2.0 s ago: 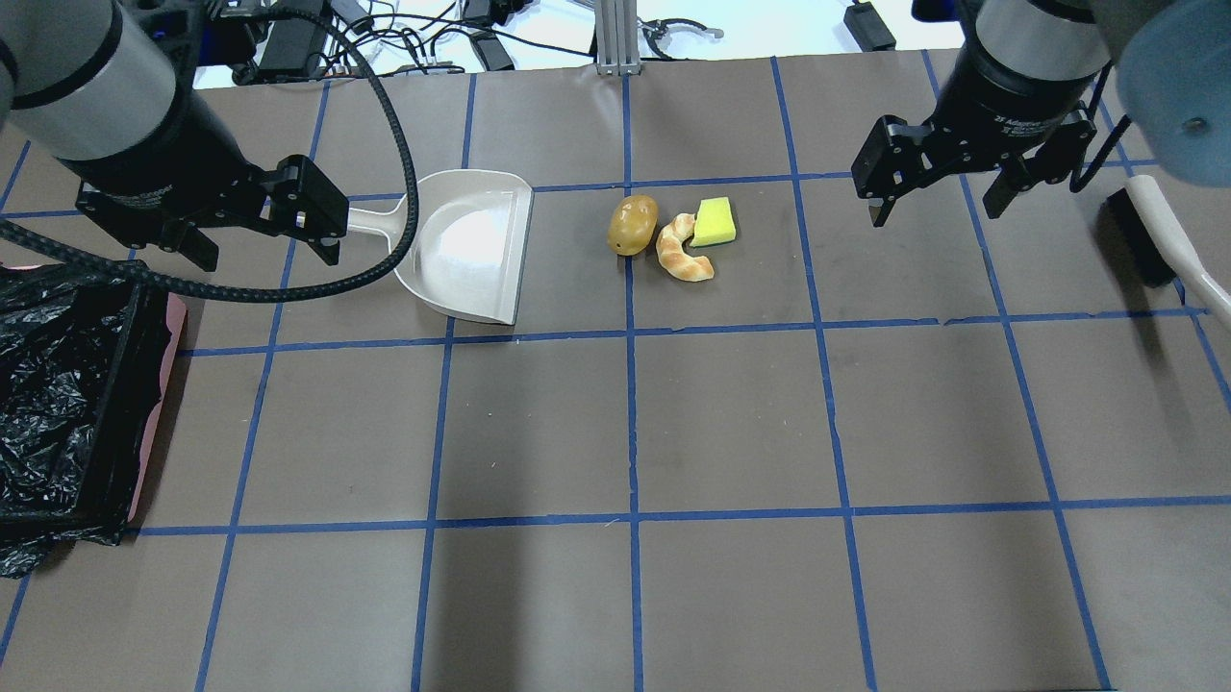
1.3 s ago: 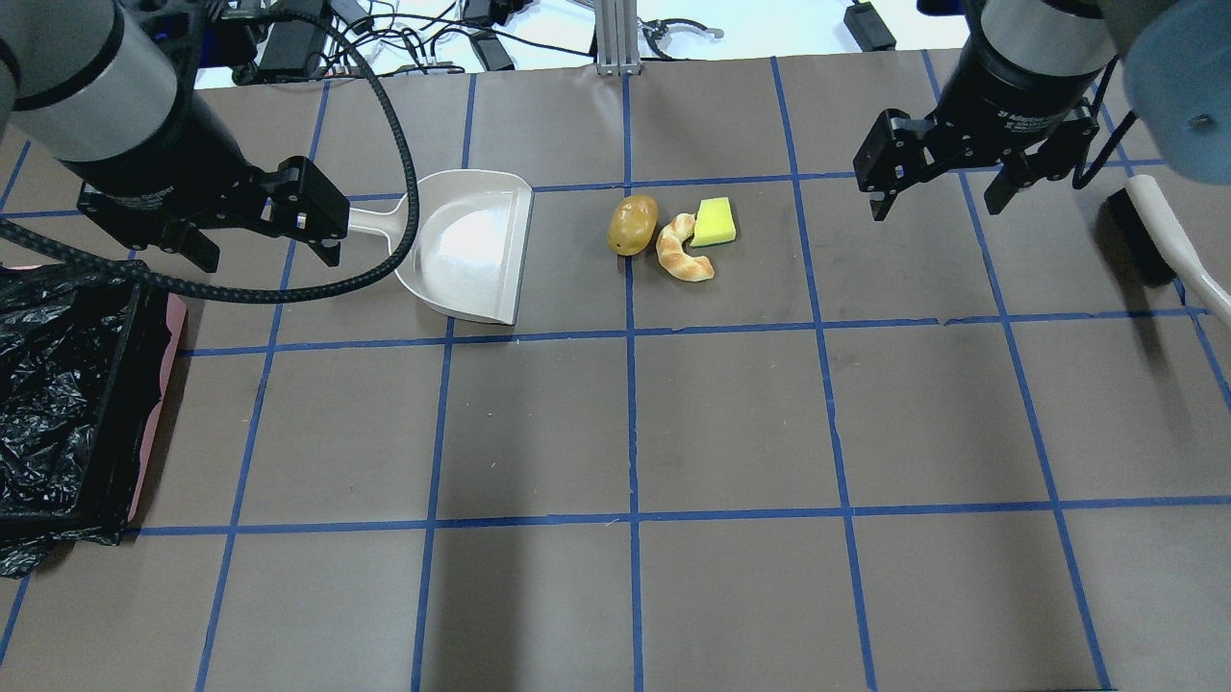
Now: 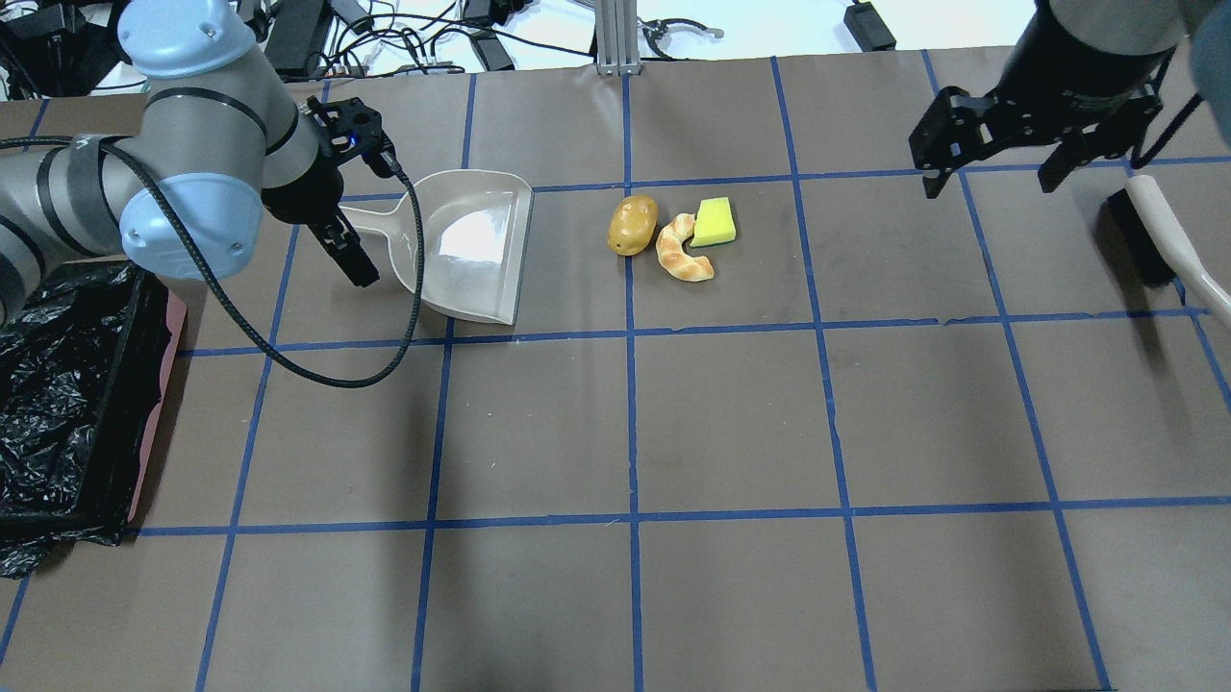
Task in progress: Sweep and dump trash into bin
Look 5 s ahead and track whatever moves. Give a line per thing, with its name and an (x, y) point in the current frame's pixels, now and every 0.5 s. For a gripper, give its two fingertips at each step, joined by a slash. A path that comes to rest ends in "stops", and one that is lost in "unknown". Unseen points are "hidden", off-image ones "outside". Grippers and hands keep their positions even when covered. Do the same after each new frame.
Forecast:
white hand brush with black bristles: (1167, 242) (1167, 242) (1167, 242) (1167, 242) (1167, 242) (1167, 242) (1167, 242) (1167, 242) (1156, 232) (1130, 205) (1104, 177)
robot's left gripper: (339, 230)/(377, 283) (322, 207)/(330, 266) (345, 212)/(334, 270) (350, 207)/(338, 265) (349, 210)/(339, 267) (343, 211)/(334, 268) (341, 210)/(334, 259) (341, 226)/(338, 249) (341, 231)/(340, 239) (343, 230)/(343, 236) (343, 216)/(339, 246)
robot's right gripper: (933, 190)/(1039, 185) (1095, 195)/(1196, 190) (1192, 233)/outside outside (1227, 286)/outside (1204, 307)/outside (1199, 322)/outside (1211, 333)/outside outside outside (1177, 270)/(1198, 263)

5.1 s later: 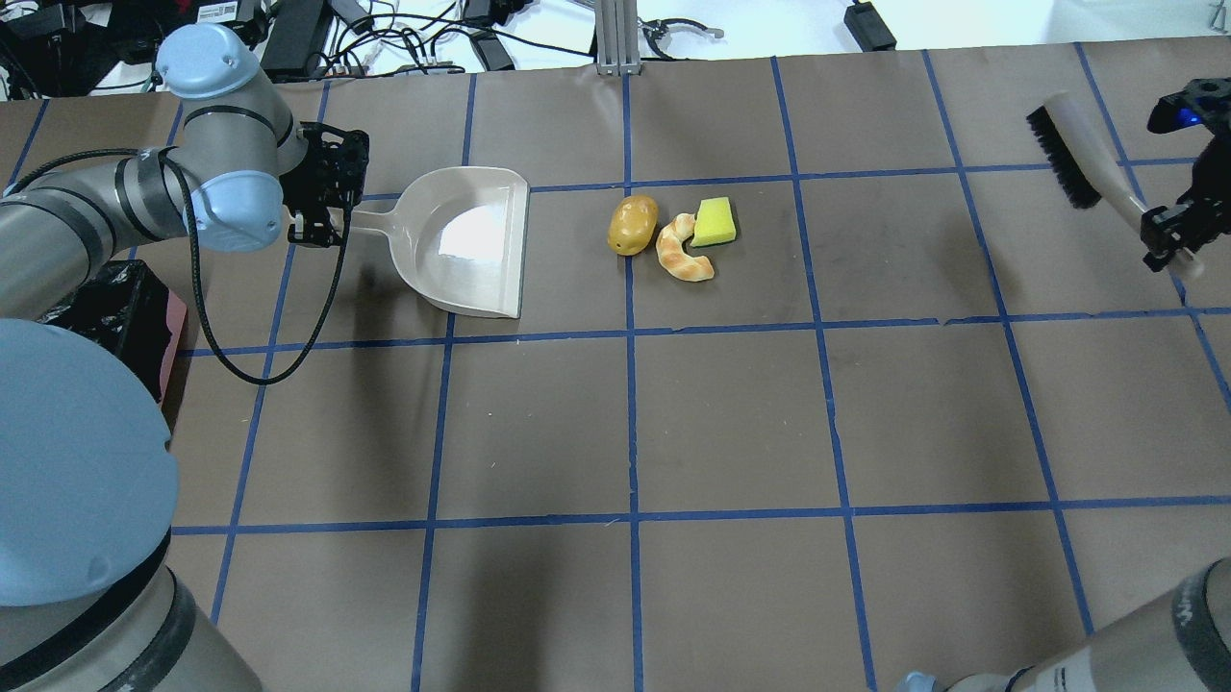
white hand brush with black bristles: (1100, 173) (1019, 185) (939, 196) (867, 208) (824, 223) (808, 232) (790, 242) (768, 250) (739, 254) (701, 254) (650, 250)
yellow-brown potato: (633, 225) (633, 225) (633, 225) (633, 225) (633, 225) (633, 225) (633, 225) (633, 225) (626, 223) (608, 217) (568, 193)
croissant: (681, 250) (681, 250) (681, 250) (681, 250) (681, 250) (681, 250) (681, 250) (681, 250) (672, 250) (648, 250) (608, 250)
yellow and green sponge: (714, 223) (714, 223) (714, 223) (714, 223) (714, 223) (714, 223) (714, 223) (714, 223) (702, 222) (673, 220) (630, 221)
robot's right gripper: (1159, 266)/(1180, 260) (1052, 267)/(1074, 265) (958, 282)/(980, 282) (890, 294)/(911, 292) (847, 309)/(867, 308) (818, 317)/(839, 317) (797, 323)/(819, 324) (764, 332)/(785, 334) (724, 333)/(745, 335) (685, 334)/(706, 337) (624, 329)/(645, 335)

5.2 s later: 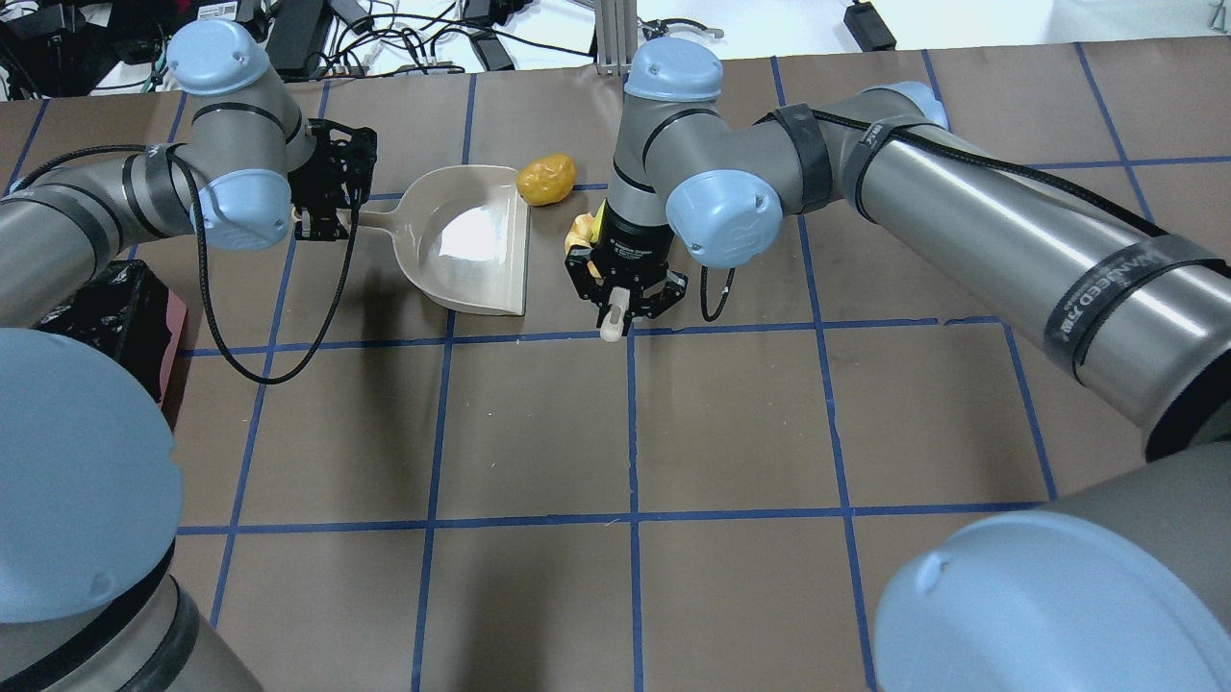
white hand brush with black bristles: (625, 248) (580, 253) (536, 258) (491, 265) (461, 264) (459, 256) (517, 240) (543, 214) (569, 201) (596, 194) (618, 189)
croissant: (587, 250) (570, 256) (555, 264) (531, 279) (517, 284) (512, 282) (516, 279) stops
yellow and green sponge: (608, 223) hidden hidden hidden hidden hidden (447, 267) stops
robot's right gripper: (604, 328)/(625, 334) (558, 330)/(578, 337) (502, 337)/(521, 346) (453, 342)/(473, 353) (408, 335)/(427, 348) (419, 335)/(438, 347) (496, 325)/(517, 334) (543, 305)/(566, 308) (566, 279)/(587, 277) (613, 261)/(634, 261) (621, 273)/(640, 272)

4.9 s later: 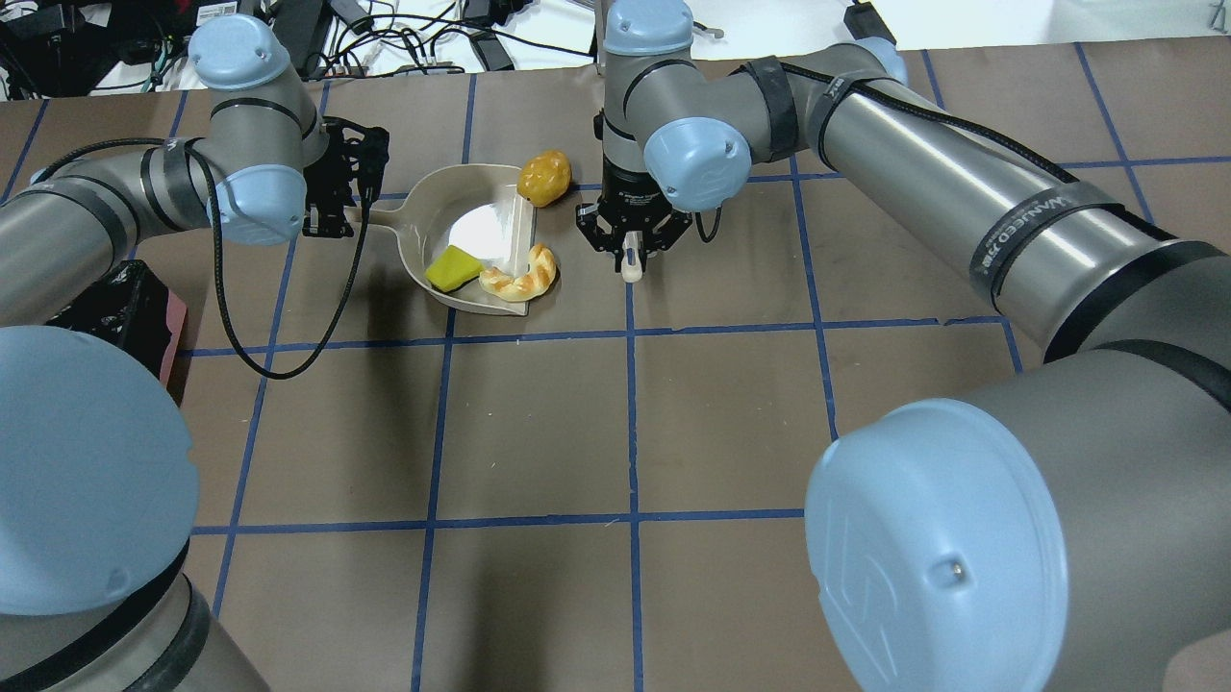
white dustpan: (458, 235) (458, 235) (458, 235) (458, 235) (458, 235) (458, 235) (457, 233) (456, 231) (459, 224) (454, 181) (385, 175)
white hand brush with black bristles: (619, 188) (608, 197) (580, 217) (538, 245) (495, 267) (480, 263) (537, 219) (635, 154) (727, 126) (883, 127) (1014, 153)
yellow-brown potato: (544, 179) (544, 179) hidden hidden hidden hidden hidden (492, 194) (494, 188) (475, 145) (393, 142)
croissant: (521, 277) (521, 277) (519, 278) (516, 279) hidden hidden hidden (504, 273) (507, 266) (502, 218) (426, 213)
yellow and green sponge: (454, 269) (454, 269) (454, 269) (453, 269) (450, 267) hidden hidden (452, 263) (455, 259) (456, 221) (385, 215)
robot's left gripper: (354, 216)/(351, 236) (355, 215)/(351, 236) (355, 215)/(351, 236) (355, 215)/(352, 236) (355, 215)/(352, 236) (355, 215)/(351, 235) (350, 214)/(347, 234) (352, 213)/(349, 234) (356, 208)/(354, 229) (358, 189)/(359, 210) (320, 190)/(321, 212)
robot's right gripper: (621, 272)/(640, 272) (609, 281)/(628, 281) (564, 310)/(583, 312) (533, 324)/(553, 326) (484, 353)/(504, 356) (454, 352)/(474, 357) (490, 311)/(512, 317) (618, 256)/(642, 259) (769, 219)/(793, 218) (934, 220)/(957, 218) (1110, 242)/(1134, 241)

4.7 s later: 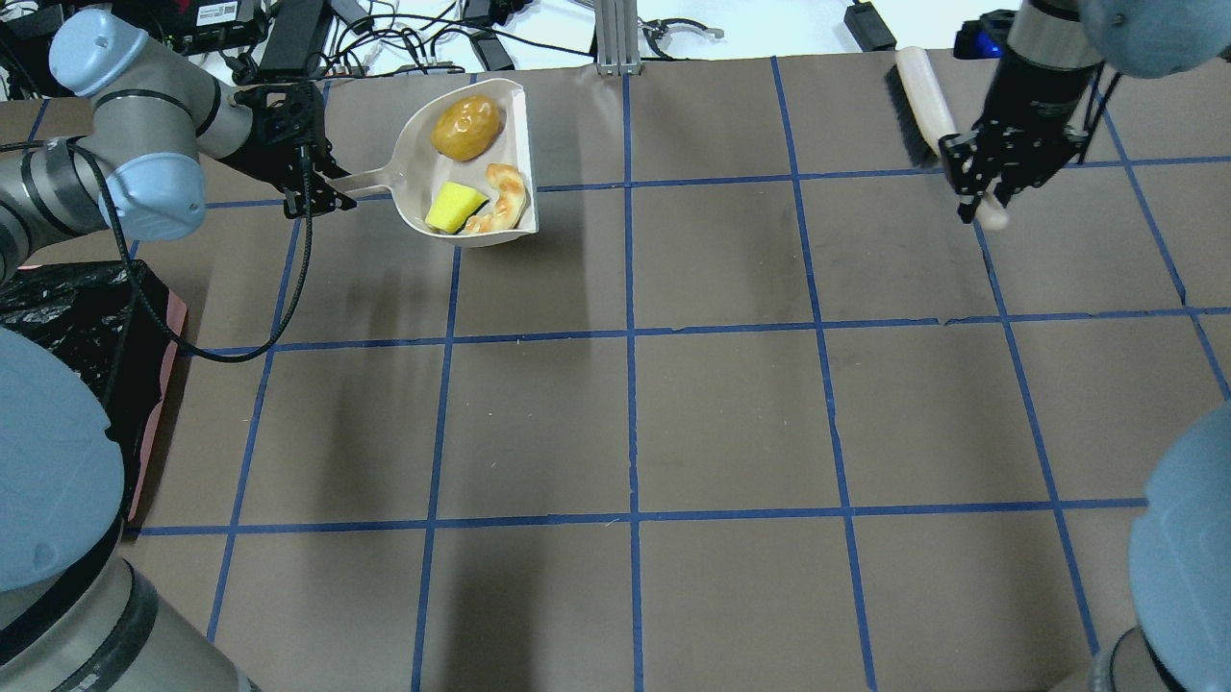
white dustpan: (452, 165) (354, 180) (256, 195) (172, 219) (19, 281) hidden hidden hidden hidden hidden hidden
white hand brush with black bristles: (937, 129) (1050, 165) (1160, 200) (1160, 211) (1169, 229) stops
yellow-brown potato: (467, 129) (359, 148) (252, 168) (169, 191) (2, 244) hidden hidden (25, 327) (82, 322) (123, 319) (122, 320)
croissant: (500, 200) (392, 218) (285, 237) (196, 264) (17, 329) hidden hidden hidden (15, 429) (30, 429) (58, 431)
yellow and green sponge: (456, 208) (353, 218) (250, 229) (196, 240) hidden hidden hidden hidden (10, 359) (18, 360) (34, 362)
robot's left gripper: (352, 186)/(353, 207) (287, 194)/(289, 216) (149, 216)/(148, 240) outside outside outside outside outside outside outside outside
robot's right gripper: (988, 222)/(1012, 220) (1157, 256)/(1182, 254) (1222, 299)/outside (1220, 318)/outside (1228, 326)/outside (1228, 326)/outside (1226, 322)/outside (1222, 324)/outside (1220, 326)/outside (1219, 327)/outside (1209, 327)/outside

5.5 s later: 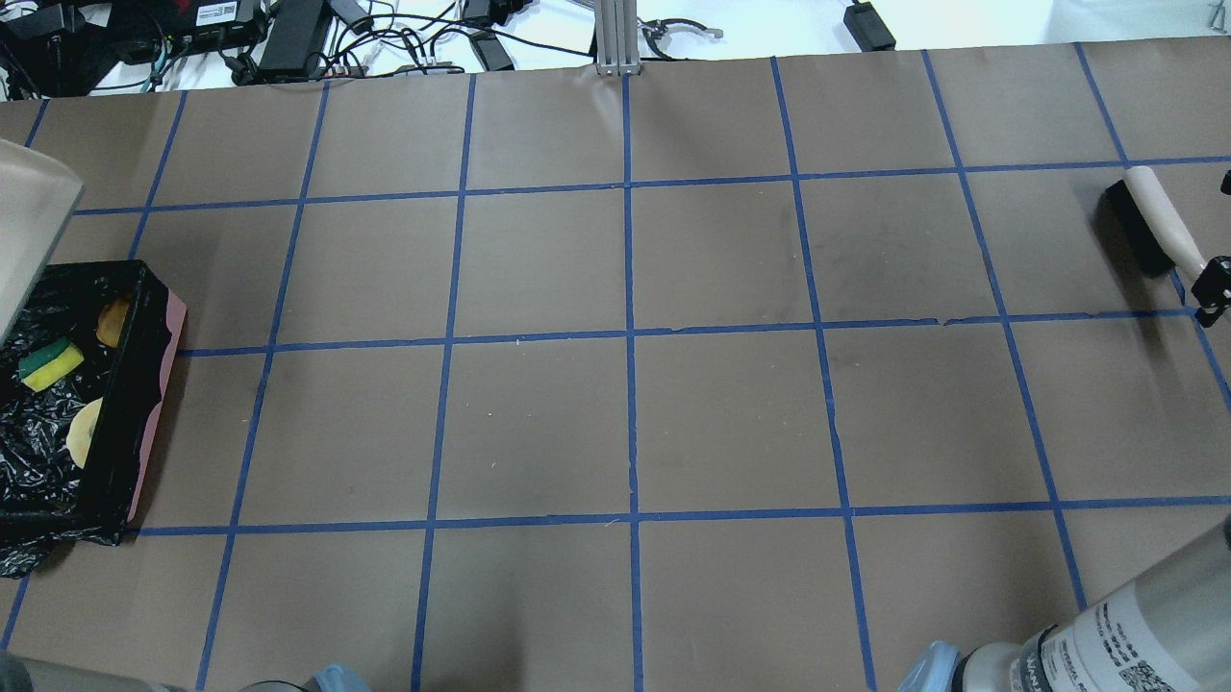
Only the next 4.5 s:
white dustpan: (4, 221) (92, 190) (263, 196) (338, 207) (397, 226) (432, 236) (434, 233) (425, 232) stops
robot's left gripper: outside outside (129, 135)/(119, 161) (242, 178)/(236, 202) (312, 203)/(306, 225) (336, 206)/(330, 227) (338, 202)/(332, 222) (324, 200)/(318, 220) stops
robot's right gripper: (1209, 322)/outside (1218, 306)/outside (1191, 252)/outside (1052, 202)/(1147, 196) (940, 200)/(1037, 194) (885, 207)/(984, 197) (867, 218)/(963, 210) stops

